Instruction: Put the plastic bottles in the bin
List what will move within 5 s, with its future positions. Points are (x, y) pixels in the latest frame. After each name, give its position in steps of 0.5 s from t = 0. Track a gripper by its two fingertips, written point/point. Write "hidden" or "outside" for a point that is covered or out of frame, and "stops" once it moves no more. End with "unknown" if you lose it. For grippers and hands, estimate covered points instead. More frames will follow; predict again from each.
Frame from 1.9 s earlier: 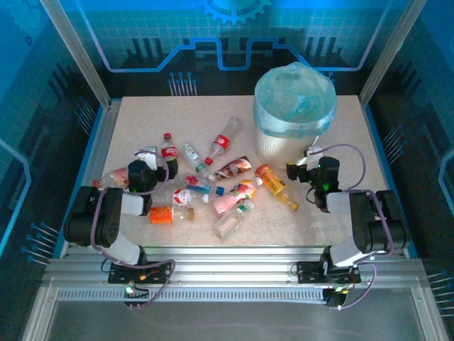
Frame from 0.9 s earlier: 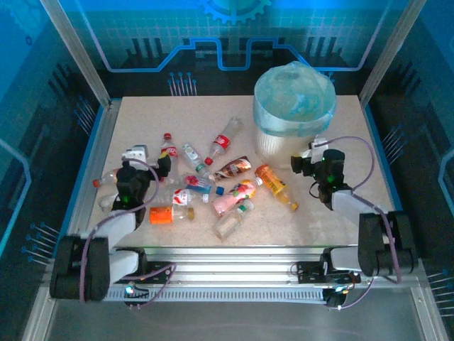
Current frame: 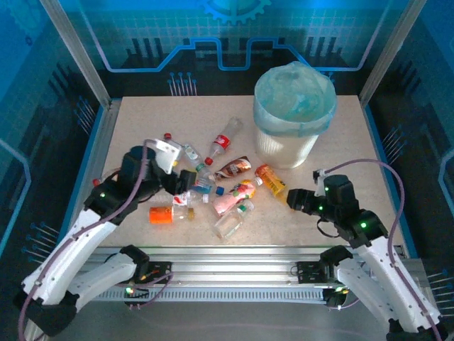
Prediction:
pink fruit-label bottle: (236, 196) (236, 196) (236, 196) (235, 196) (228, 190) (220, 184) (213, 175) (209, 162) (211, 160) (225, 142) (275, 83)
robot's left gripper: (177, 162)/(194, 171) (217, 186)/(230, 199) (222, 195)/(234, 206) (224, 195)/(234, 205) (225, 196)/(232, 202) (218, 187)/(225, 194) (197, 180)/(204, 187) (196, 169)/(204, 176) (199, 168)/(207, 176) (195, 158)/(216, 178) (205, 141)/(226, 162)
robot's right gripper: (289, 194)/(305, 196) (274, 195)/(290, 196) (271, 196)/(288, 197) (271, 197)/(287, 197) (271, 197)/(287, 197) (269, 180)/(286, 179) (252, 151)/(266, 149) (225, 128)/(237, 124) (217, 135)/(222, 132) (223, 119)/(228, 116) (294, 58)/(305, 54)

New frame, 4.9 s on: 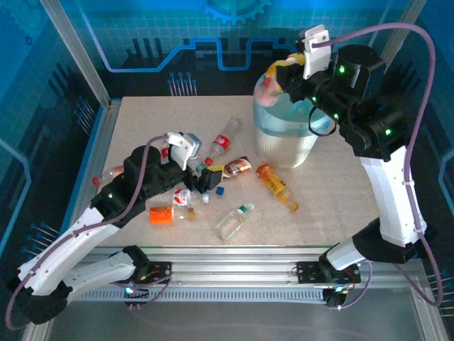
pink fruit-label bottle: (275, 83) hidden hidden (299, 107) hidden hidden hidden hidden hidden hidden hidden
clear bottle with green neck band: (233, 222) (233, 222) (233, 222) (233, 222) (233, 222) (233, 222) (233, 222) (233, 222) (233, 222) (233, 222) (236, 207)
robot's left gripper: (202, 145)/(223, 165) (214, 137)/(235, 155) (210, 136)/(233, 150) (209, 137)/(233, 149) (209, 139)/(233, 149) (199, 147)/(225, 156) (177, 177)/(199, 190) (210, 195)/(226, 215) (221, 215)/(239, 232) (222, 220)/(236, 233) (226, 207)/(237, 218)
robot's right gripper: (280, 64)/(289, 60) (299, 71)/(308, 67) (292, 82)/(300, 78) (285, 90)/(293, 87) (294, 100)/(305, 96) (287, 97)/(304, 93) (248, 135)/(263, 126) (258, 154)/(274, 146) (279, 170)/(295, 166) (277, 171)/(294, 167) (274, 169)/(290, 165)

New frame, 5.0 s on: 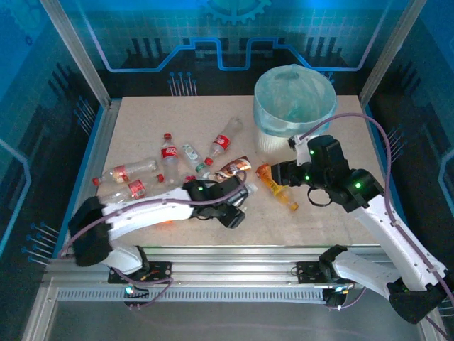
clear bottle with green neck band: (236, 207) (229, 177) (228, 174) (237, 159) (252, 131) (267, 103) hidden hidden hidden hidden hidden
robot's left gripper: (226, 206)/(237, 217) (218, 176)/(230, 189) (221, 176)/(232, 190) (221, 176)/(233, 191) (206, 159)/(229, 183) (190, 153)/(218, 171) (186, 155)/(214, 170) (182, 155)/(211, 168) (182, 155)/(211, 168) (174, 157)/(203, 167) (185, 169)/(211, 179)
robot's right gripper: (274, 169)/(289, 164) (248, 162)/(261, 153) (234, 165)/(245, 156) (237, 160)/(242, 156) (255, 118)/(264, 112) (266, 76)/(276, 71) (282, 84)/(290, 80) (288, 97)/(296, 94) (281, 98)/(296, 96) (275, 86)/(292, 83) (264, 131)/(280, 123)

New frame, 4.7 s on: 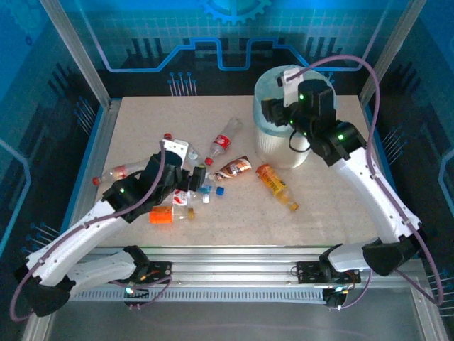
yellow bottle with orange label: (276, 186) (276, 186) (276, 186) (277, 186) (278, 188) (277, 187) (277, 135) (277, 84) (277, 82) (277, 94) (277, 103)
robot's left gripper: (172, 159)/(200, 168) (195, 172)/(219, 180) (199, 172)/(224, 177) (193, 174)/(218, 178) (193, 174)/(218, 177) (190, 173)/(215, 177) (191, 141)/(218, 147) (229, 72)/(257, 78) (246, 98)/(271, 102) (243, 101)/(268, 105) (243, 102)/(268, 104)
robot's right gripper: (267, 101)/(284, 95) (263, 151)/(279, 143) (258, 181)/(272, 170) (257, 180)/(271, 169) (258, 182)/(270, 172) (257, 179)/(268, 169) (248, 150)/(261, 141) (261, 66)/(278, 58) (275, 68)/(291, 65) (270, 77)/(291, 75) (274, 79)/(294, 77)

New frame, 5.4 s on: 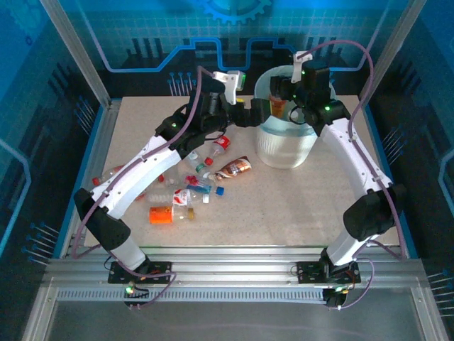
clear bottle with plain orange label: (171, 215) (171, 215) (171, 215) (171, 215) (171, 215) (171, 215) (170, 215) (170, 215) (172, 215) (222, 147) (272, 78)
robot's left gripper: (243, 102)/(268, 104) (194, 130)/(220, 131) (147, 194)/(173, 185) (135, 209)/(158, 194) (126, 211)/(148, 195) (102, 216)/(125, 197) (91, 220)/(113, 199) (86, 222)/(107, 200) (81, 216)/(103, 196) (125, 161)/(149, 150) (222, 109)/(247, 111)
robot's right gripper: (276, 79)/(296, 78) (246, 90)/(265, 84) (197, 177)/(205, 159) (196, 208)/(200, 193) (181, 220)/(184, 203) (157, 228)/(160, 211) (155, 226)/(157, 209) (161, 231)/(163, 213) (164, 225)/(166, 211) (205, 135)/(216, 122) (259, 71)/(276, 66)

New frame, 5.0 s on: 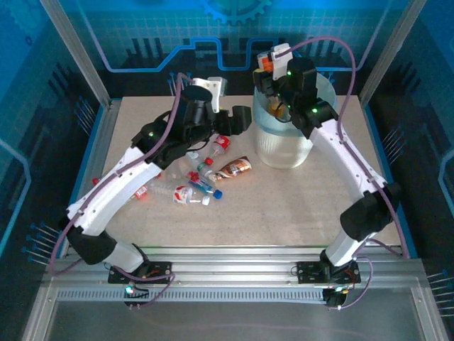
clear bottle with plain orange label: (272, 78) (277, 97) (279, 105) stops
clear bottle with red and white label: (178, 193) (178, 193) (178, 193) (178, 193) (178, 193) (178, 193) (179, 194) (180, 194) (181, 190) (184, 172) (186, 161)
robot's left gripper: (222, 109)/(247, 111) (228, 110)/(254, 112) (226, 111)/(251, 114) (209, 126)/(234, 127) (140, 172)/(164, 162) (139, 199)/(159, 184) (130, 199)/(149, 183) (129, 201)/(148, 184) (127, 189)/(146, 173) (150, 159)/(161, 147) (161, 150)/(168, 142)
robot's right gripper: (259, 71)/(275, 66) (263, 75)/(283, 71) (269, 74)/(288, 70) (249, 85)/(268, 78) (196, 165)/(206, 151) (183, 201)/(191, 186) (176, 204)/(184, 188) (178, 211)/(185, 196) (186, 201)/(192, 189) (195, 176)/(202, 164) (191, 183)/(196, 170)

